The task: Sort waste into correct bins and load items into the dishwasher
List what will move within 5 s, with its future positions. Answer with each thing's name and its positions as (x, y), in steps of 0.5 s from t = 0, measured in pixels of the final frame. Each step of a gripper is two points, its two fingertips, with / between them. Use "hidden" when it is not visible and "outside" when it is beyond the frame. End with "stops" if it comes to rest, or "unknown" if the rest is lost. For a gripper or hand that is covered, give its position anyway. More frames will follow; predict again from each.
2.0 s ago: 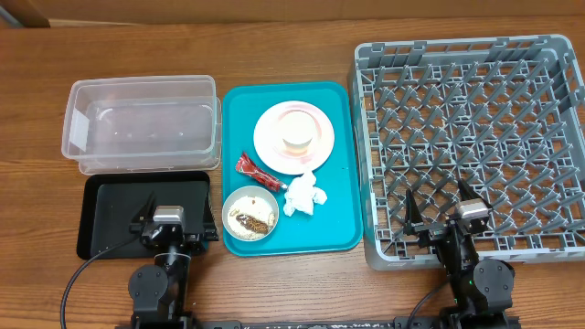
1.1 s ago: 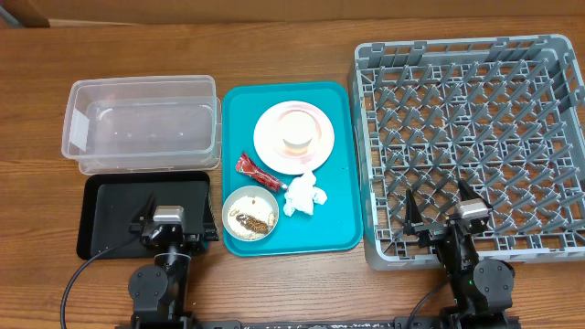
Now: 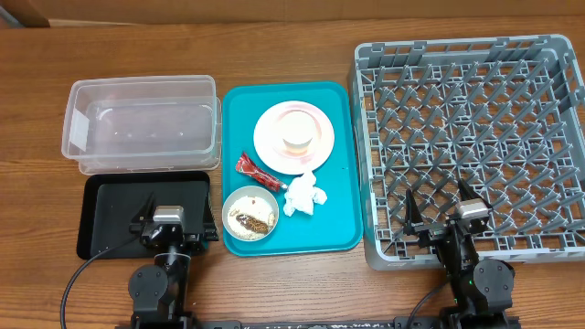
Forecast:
red wrapper: (260, 173) (260, 173) (260, 173) (260, 173) (260, 173) (260, 173) (260, 173) (260, 174) (259, 175) (256, 175) (234, 159)
robot's left gripper: (156, 193)/(206, 193) (171, 191)/(219, 197) (155, 161)/(211, 168) (218, 138)/(232, 134) (255, 158)/(262, 156) (253, 168)/(276, 162) (261, 180)/(281, 175) (265, 184)/(277, 182) (266, 183)/(272, 182) (268, 182)/(268, 182) (238, 154)/(238, 154)

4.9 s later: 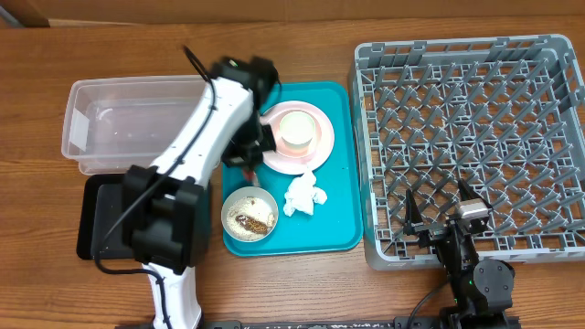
red wrapper: (247, 168) (184, 121) (130, 129) (135, 136) hidden (137, 139) stops
robot's left gripper: (249, 169)/(249, 169) (186, 120)/(186, 120) (136, 125)/(136, 124) (123, 145)/(156, 112) (204, 142)/(231, 132) (278, 165)/(307, 170) (295, 171)/(319, 178) (293, 181)/(319, 188) (291, 190)/(317, 197) (291, 194)/(314, 201) (299, 196)/(306, 198)

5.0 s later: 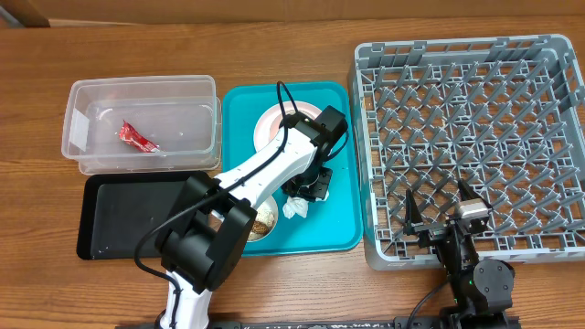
crumpled white napkin: (303, 198) (303, 201) (304, 193) (280, 154) (240, 142) (199, 138) (174, 135) stops
robot's left gripper: (299, 196)/(306, 198) (296, 204)/(296, 204) (301, 191)/(301, 191) (285, 153)/(285, 153) (186, 103)/(186, 103) (167, 121)/(181, 113) (169, 136)/(189, 126) (238, 155)/(263, 155) (272, 204)/(294, 208) (274, 218)/(288, 220) (269, 220)/(283, 222)

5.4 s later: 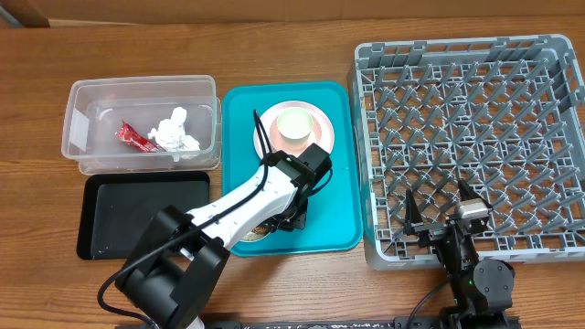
small grey bowl: (250, 214) (250, 214) (253, 213) (258, 206) (223, 196) (189, 187) (159, 189) (144, 197) (141, 194) stops
brown food piece: (251, 223) (251, 223) (255, 223) (259, 216) (224, 205) (190, 194) (158, 197) (141, 207) (140, 204) (139, 203) (139, 213)
white rice: (250, 217) (250, 217) (253, 215) (258, 209) (223, 200) (189, 191) (158, 195) (142, 207) (140, 209) (140, 212) (141, 215)
robot's left gripper: (271, 223)/(278, 224) (273, 221)/(276, 222) (276, 223)/(276, 223) (292, 214)/(293, 215) (288, 203)/(288, 203) (219, 180)/(219, 179) (178, 176)/(178, 176) (150, 181)/(150, 181) (141, 179)/(141, 179) stops

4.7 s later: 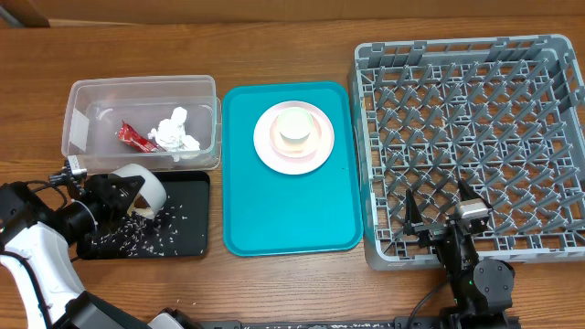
small grey bowl: (140, 191) (141, 188) (142, 186) (144, 183) (146, 180) (149, 182) (150, 182) (149, 176) (149, 175) (150, 172) (151, 169)
brown food piece: (139, 203) (139, 220) (140, 238) (139, 246) stops
robot's left gripper: (143, 179)/(143, 179) (145, 176)/(145, 176) (145, 175)/(145, 175) (146, 172)/(146, 172) (146, 171)/(146, 171) (147, 172)/(147, 172) (149, 172)/(149, 172) (148, 169)/(148, 169) (146, 167)/(146, 167) (146, 168)/(146, 168) (142, 161)/(142, 161)

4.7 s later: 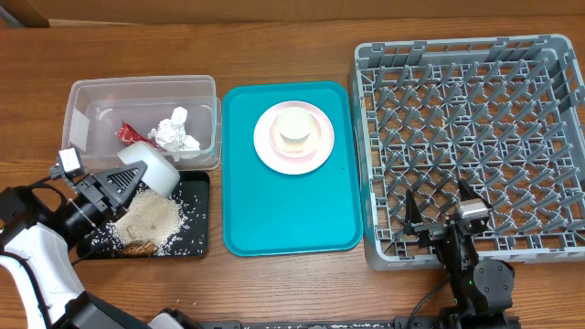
small grey bowl: (150, 170) (152, 169) (164, 187) (195, 194) (251, 185) (284, 189) (286, 192) (288, 195) stops
robot's left gripper: (144, 164)/(144, 163) (145, 162)/(145, 162) (156, 180)/(156, 180) (197, 177)/(197, 177) (273, 180)/(273, 180) (301, 191)/(301, 191) (294, 196)/(303, 196) (284, 195)/(308, 195) (282, 194)/(305, 194) (274, 194)/(314, 195) (274, 194)/(314, 194)
robot's right gripper: (409, 190)/(458, 181) (409, 190)/(458, 181) (409, 190)/(458, 180) (409, 190)/(458, 180) (409, 190)/(458, 181) (409, 190)/(458, 181) (409, 190)/(458, 181) (409, 190)/(458, 181) (409, 190)/(458, 180) (409, 189)/(456, 183) (430, 181)/(483, 178)

